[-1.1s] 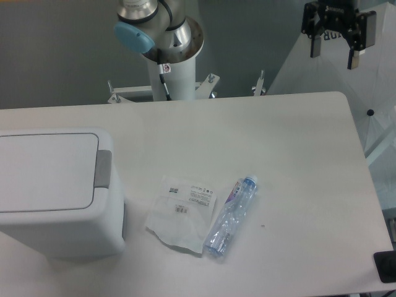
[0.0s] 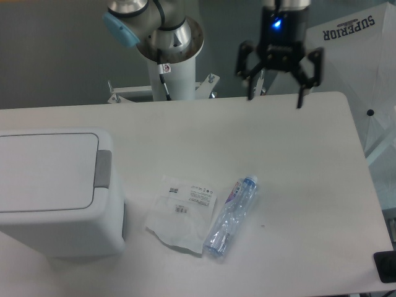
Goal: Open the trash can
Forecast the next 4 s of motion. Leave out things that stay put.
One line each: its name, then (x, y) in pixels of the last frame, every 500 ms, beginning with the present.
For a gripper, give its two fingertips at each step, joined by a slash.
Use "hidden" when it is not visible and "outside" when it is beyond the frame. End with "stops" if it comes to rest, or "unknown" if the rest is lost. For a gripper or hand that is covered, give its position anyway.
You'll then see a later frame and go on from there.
gripper: (297, 108)/(251, 102) (243, 130)/(195, 126) (180, 160)/(132, 155) (159, 170)/(112, 166) (160, 173)/(113, 170) (159, 174)/(113, 171) (159, 175)/(113, 172) stops

